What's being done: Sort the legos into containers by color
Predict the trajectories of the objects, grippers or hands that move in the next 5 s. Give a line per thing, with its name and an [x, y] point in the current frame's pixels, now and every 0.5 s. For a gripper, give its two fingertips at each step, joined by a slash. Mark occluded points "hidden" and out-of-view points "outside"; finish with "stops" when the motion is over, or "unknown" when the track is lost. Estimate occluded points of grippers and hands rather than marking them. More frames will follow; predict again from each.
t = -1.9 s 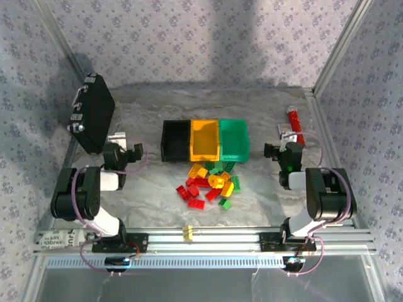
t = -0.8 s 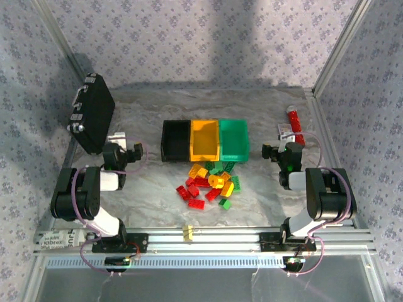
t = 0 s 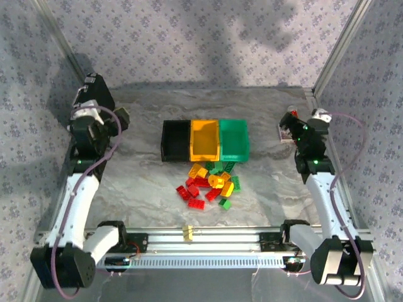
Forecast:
black bin: [176, 141] [176, 141] [176, 141] [177, 140] [180, 137] [180, 133] stops
robot's left gripper: [101, 121]/[123, 111] [146, 170]/[166, 167] [148, 161]/[162, 158] [159, 145]/[168, 143] [166, 139]/[168, 138] [162, 136]/[176, 134] [157, 138]/[173, 136] [159, 177]/[175, 177] [160, 179]/[176, 178] [158, 179]/[174, 178] [156, 180]/[172, 179]
robot's right gripper: [288, 116]/[309, 128] [257, 151]/[276, 157] [250, 161]/[262, 162] [245, 150]/[254, 151] [247, 145]/[250, 145] [244, 142]/[254, 142] [239, 140]/[250, 140] [231, 184]/[242, 181] [226, 204]/[238, 199] [220, 203]/[231, 197] [216, 208]/[227, 202]

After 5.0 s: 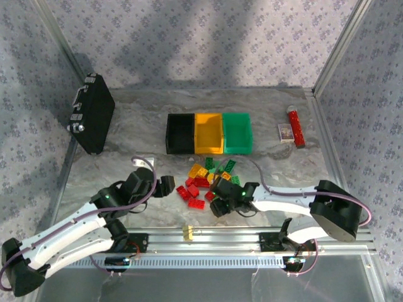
robot's right gripper: [215, 208]/[226, 202] [212, 204]/[222, 199] [215, 200]/[220, 198] [223, 159]/[230, 158] [232, 133]/[238, 133] [227, 128]/[239, 127] [229, 157]/[242, 155] [234, 184]/[247, 182] [233, 184]/[245, 183] [232, 184]/[243, 183] [236, 184]/[242, 183]

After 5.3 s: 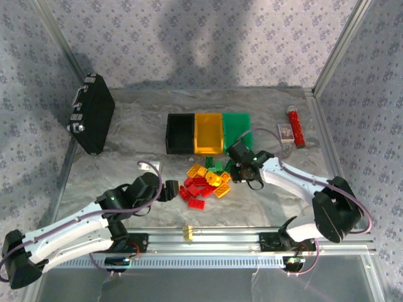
robot's left gripper: [160, 183]/[176, 183] [161, 184]/[177, 185] [164, 184]/[180, 185] [169, 182]/[185, 184] [171, 182]/[187, 184] [169, 182]/[184, 183] [168, 183]/[183, 184] [168, 183]/[183, 185] [167, 183]/[183, 185] [170, 184]/[185, 186] [171, 184]/[188, 186]
robot's right gripper: [237, 176]/[243, 175] [239, 136]/[245, 136] [231, 129]/[244, 129] [230, 145]/[242, 145] [230, 161]/[243, 164] [226, 162]/[238, 166] [225, 163]/[235, 167] [232, 169]/[238, 171] [236, 151]/[242, 153] [232, 128]/[247, 131] [222, 160]/[235, 160]

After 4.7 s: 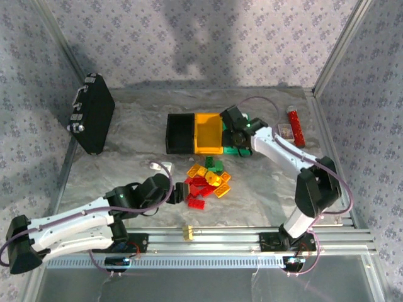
small green brick: [219, 166] [219, 166] [219, 166] hidden hidden hidden hidden [233, 142] stops
robot's left gripper: [170, 184]/[186, 186] [172, 183]/[188, 186] [169, 182]/[185, 185] [169, 183]/[185, 185] [169, 183]/[185, 185] [169, 184]/[185, 186] [172, 182]/[188, 185] [182, 176]/[198, 180] [195, 164]/[211, 169] [199, 158]/[213, 163] [198, 161]/[209, 166]
robot's right gripper: [228, 141]/[242, 142] [216, 165]/[228, 165] [212, 164]/[223, 164] [215, 165]/[227, 165] [218, 166]/[225, 166] [229, 152]/[236, 153] [237, 132]/[248, 134] [240, 140]/[253, 142] [246, 153]/[259, 155] [247, 159]/[260, 162] [247, 161]/[260, 163]

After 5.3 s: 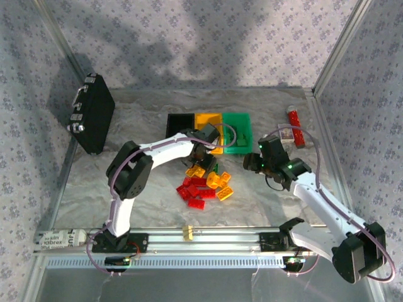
robot's left gripper: [199, 162]/[209, 167] [201, 163]/[210, 168] [203, 165]/[208, 168] [219, 133]/[225, 136] [231, 129]/[238, 133] [219, 132]/[231, 140] [193, 151]/[206, 161] [170, 178]/[184, 184] [160, 192]/[175, 195] [159, 195]/[174, 197] [159, 195]/[174, 197]
robot's right gripper: [248, 161]/[260, 164] [248, 162]/[261, 165] [251, 161]/[263, 164] [254, 163]/[266, 167] [256, 165]/[268, 169] [256, 166]/[268, 170] [251, 169]/[265, 173] [232, 166]/[247, 167] [214, 162]/[227, 162] [212, 168]/[223, 168] [217, 164]/[224, 164]

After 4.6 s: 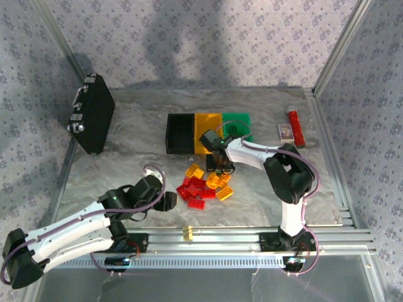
small green brick: [218, 169] hidden hidden [239, 129] stops
robot's left gripper: [159, 195]/[174, 197] [159, 195]/[174, 198] [163, 197]/[178, 200] [167, 196]/[182, 199] [177, 190]/[193, 194] [189, 174]/[203, 179] [194, 168]/[207, 173] [196, 172]/[205, 175] [199, 165]/[205, 168] [210, 141]/[216, 143] [205, 153]/[211, 155]
robot's right gripper: [212, 169]/[222, 168] [218, 160]/[225, 160] [240, 128]/[247, 129] [236, 125]/[251, 127] [237, 149]/[252, 150] [241, 158]/[255, 160] [245, 163]/[258, 165] [245, 163]/[259, 165] [247, 163]/[260, 166] [249, 163]/[262, 166] [252, 166]/[265, 169]

